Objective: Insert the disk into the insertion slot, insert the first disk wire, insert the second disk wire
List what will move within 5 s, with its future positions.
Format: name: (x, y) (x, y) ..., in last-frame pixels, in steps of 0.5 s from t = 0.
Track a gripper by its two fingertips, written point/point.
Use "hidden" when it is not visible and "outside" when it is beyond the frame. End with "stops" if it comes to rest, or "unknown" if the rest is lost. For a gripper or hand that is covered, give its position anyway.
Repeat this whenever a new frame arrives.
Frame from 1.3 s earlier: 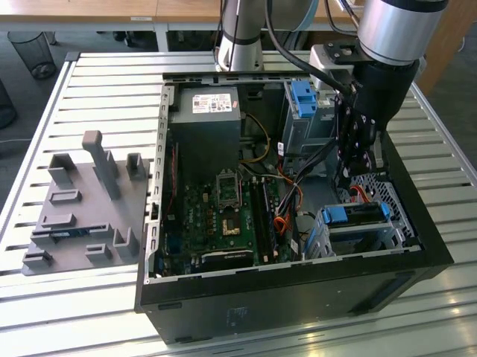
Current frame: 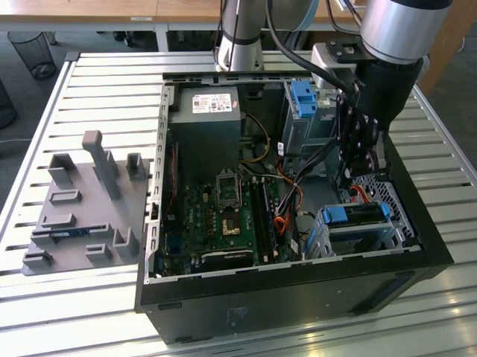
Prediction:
black disk power cable: (319, 158) (320, 157) (321, 156) (321, 155) (322, 154) (323, 153) (324, 152) stops
black robot gripper: (344, 190)/(340, 182) (344, 192)/(341, 184) (345, 194)/(341, 186) (346, 196)/(342, 188) (347, 199)/(343, 190) (349, 202)/(345, 194) (350, 205)/(347, 197) (352, 207)/(348, 199) (354, 209)/(350, 201) stops

